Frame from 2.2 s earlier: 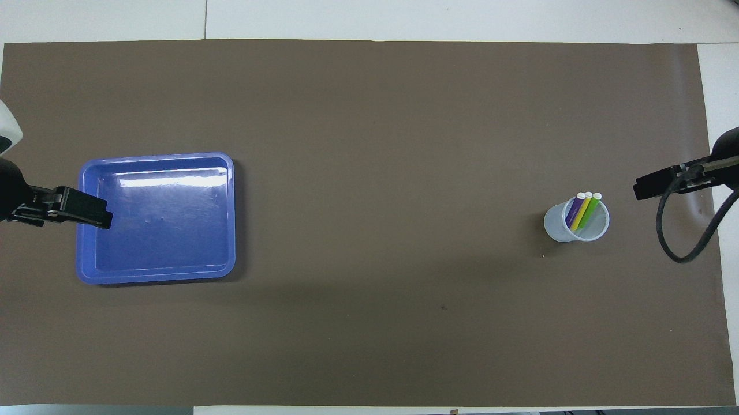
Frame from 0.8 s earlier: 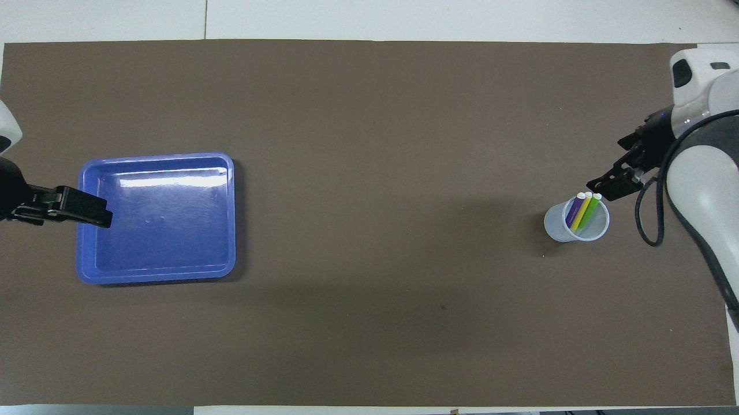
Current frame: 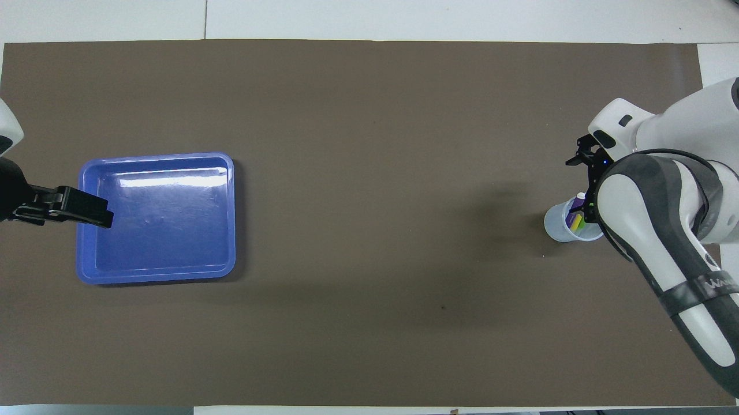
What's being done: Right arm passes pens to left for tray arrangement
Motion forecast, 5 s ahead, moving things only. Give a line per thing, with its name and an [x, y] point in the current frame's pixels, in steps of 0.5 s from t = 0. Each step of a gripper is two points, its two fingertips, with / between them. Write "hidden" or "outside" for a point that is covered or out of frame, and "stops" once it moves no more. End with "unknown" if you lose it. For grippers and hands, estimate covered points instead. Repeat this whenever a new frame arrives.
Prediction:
purple pen: [574, 212] [574, 212] [574, 212] [574, 212] [574, 212] [574, 212] [575, 211] [574, 207] [560, 210] [477, 198] [382, 179]
green pen: [588, 213] [588, 213] [588, 213] [587, 213] [587, 213] [587, 214] [589, 217] [587, 220] [576, 225] [573, 227] hidden
robot's left gripper: [105, 219]/[41, 217] [105, 219]/[42, 217] [105, 219]/[42, 217] [105, 219]/[42, 217] [105, 219]/[42, 217] [105, 219]/[42, 217] [105, 219]/[42, 217] [105, 219]/[42, 217] [115, 216]/[53, 222] [158, 176]/[117, 226] [218, 165]/[203, 232]
robot's right gripper: [574, 165]/[578, 209] [577, 179]/[579, 212] [578, 184]/[581, 215] [579, 187]/[582, 215] [580, 190]/[583, 216] [579, 194]/[581, 213] [581, 196]/[582, 207] [603, 188]/[603, 198] [606, 181]/[601, 189] [513, 177]/[505, 177] [411, 156]/[403, 150]

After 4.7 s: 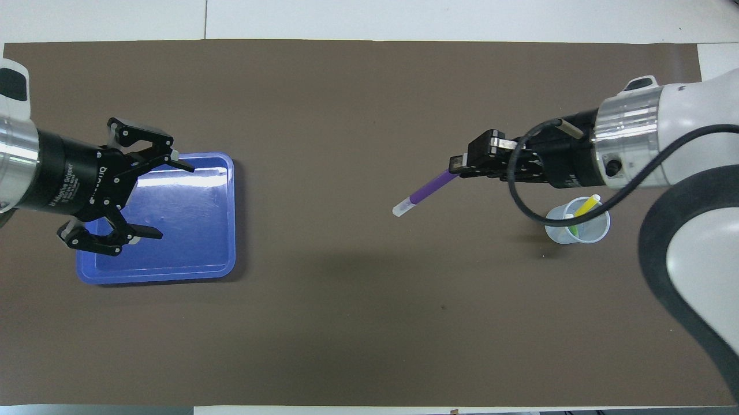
purple pen: [427, 190] [350, 171] [305, 196] [298, 202] [298, 202] [298, 202] [299, 203] [299, 201] [285, 192] [222, 208] [188, 231]
robot's left gripper: [185, 168]/[156, 229] [239, 158]/[238, 226] [270, 144]/[281, 207] [286, 162]/[295, 224] [299, 181]/[304, 224] [293, 189]/[297, 225] [295, 200]/[296, 211] [293, 197]/[294, 209] [278, 186]/[279, 198] [220, 192]/[216, 201] [186, 222]/[178, 225]
robot's right gripper: [460, 170]/[451, 167] [385, 159]/[378, 152] [330, 200]/[322, 192] [333, 200]/[326, 192] [333, 200]/[326, 193] [334, 200]/[326, 192] [333, 200]/[326, 193] [339, 204]/[323, 188] [396, 228]/[347, 209] [493, 202]/[452, 216] [583, 200]/[554, 226]

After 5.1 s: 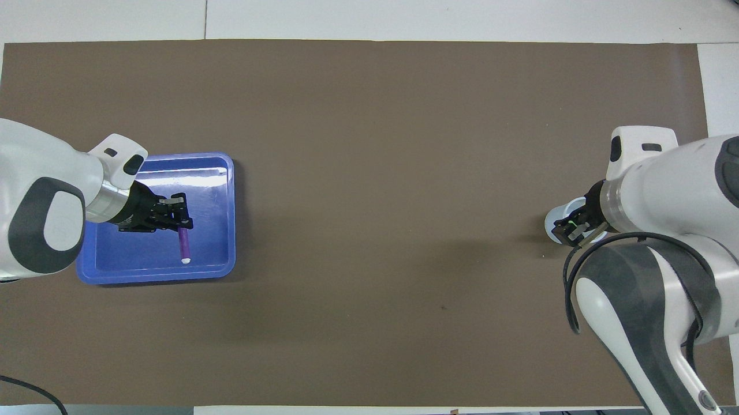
purple pen: [184, 236] [196, 233] [195, 230] [207, 229] [197, 228] stops
robot's left gripper: [189, 222]/[182, 225] [202, 223]/[195, 224] [201, 221]/[194, 221] [209, 219]/[182, 222] [213, 217]/[174, 222] [210, 215]/[170, 220] [200, 197]/[157, 211] [193, 190]/[148, 221] [202, 197]/[156, 232] stops
robot's right gripper: [591, 200]/[563, 225] [579, 205]/[556, 225] [577, 208]/[556, 225] [585, 206]/[568, 223] [583, 207]/[568, 222] [581, 209]/[568, 222] [580, 211]/[567, 223] [579, 212]/[568, 223] [575, 212]/[563, 223] stops

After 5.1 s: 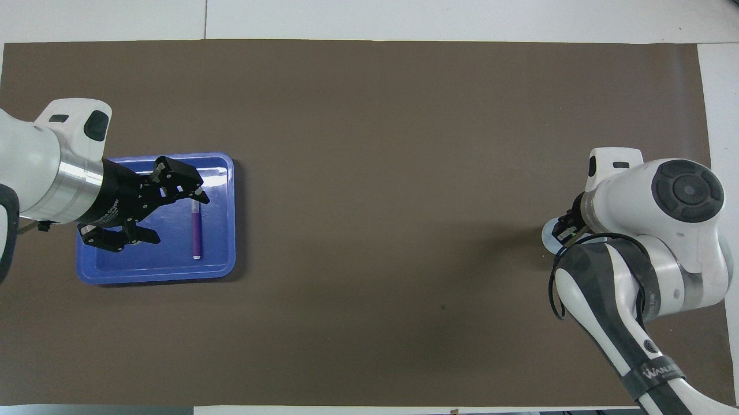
green pen: hidden [582, 199] [502, 196] [340, 211] [303, 220] stops
robot's left gripper: [202, 197]/[157, 234] [203, 197]/[158, 235] [211, 191]/[174, 239] [214, 167]/[204, 231] [238, 173]/[246, 236] [277, 200]/[289, 261] [290, 205]/[309, 265] [300, 203]/[318, 255] [305, 211]/[316, 245] [308, 218]/[312, 230] [307, 218]/[310, 230]
robot's right gripper: [573, 214]/[567, 220] [602, 176]/[593, 182] [528, 167]/[519, 166] [370, 193]/[362, 186] [338, 214]/[331, 206] stops

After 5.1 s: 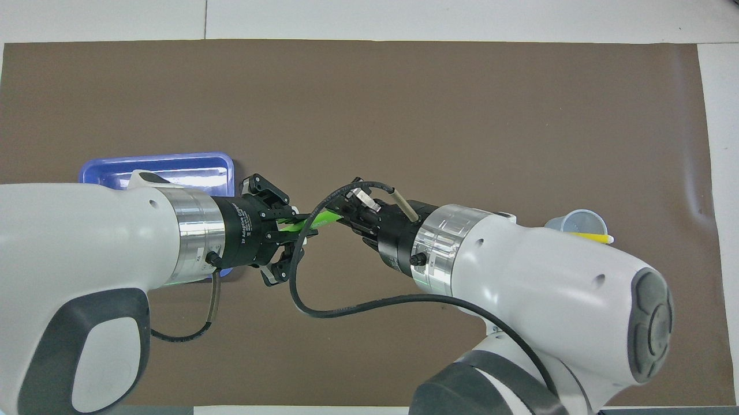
green pen: [306, 221] [301, 216] [260, 198] [208, 216] [165, 235] [147, 236] [154, 231] stops
yellow pen: [584, 237] [584, 237] hidden [584, 237] [584, 237] [584, 237] [584, 237] [584, 237] [584, 237] [585, 236] [589, 222]
robot's left gripper: [307, 218]/[310, 230] [297, 211]/[301, 223] [255, 190]/[257, 202] [207, 205]/[204, 215] [163, 232]/[157, 238] [151, 232]/[143, 235] [161, 230]/[154, 232] [163, 228]/[155, 230] [171, 226]/[144, 231] [174, 223]/[134, 230] [157, 214]/[114, 223]
robot's right gripper: [342, 213]/[335, 205] [355, 223]/[329, 193] [424, 225]/[378, 200] [577, 202]/[531, 219] [626, 190]/[600, 234] [625, 203]/[615, 236] [616, 215]/[608, 245] [611, 229]/[603, 254] [611, 232]/[604, 253] [609, 238]/[606, 247] [618, 221]/[615, 229]

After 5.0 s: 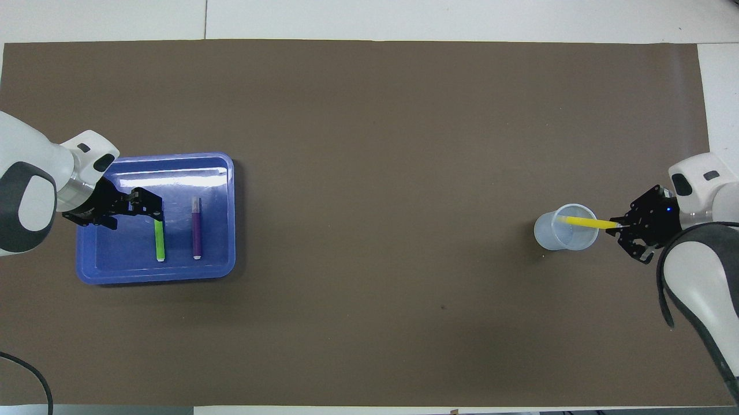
yellow pen: [590, 222] [555, 197] [448, 196] [369, 206] [332, 218] [314, 227] stops
robot's left gripper: [158, 215]/[115, 223] [165, 195]/[122, 222] [202, 174]/[177, 228] [233, 149]/[224, 212] [268, 156]/[258, 214] [289, 169]/[277, 225] [305, 196]/[291, 245] [314, 205]/[304, 241] [315, 210]/[308, 237] [318, 210]/[312, 233] [319, 218]/[316, 230]
robot's right gripper: [617, 222]/[614, 230] [590, 201]/[584, 209] [458, 212]/[448, 215] [390, 227]/[380, 228] [341, 246]/[331, 247] [329, 249]/[319, 250] [330, 248]/[320, 249] [330, 248]/[320, 249] [331, 247]/[321, 248] stops

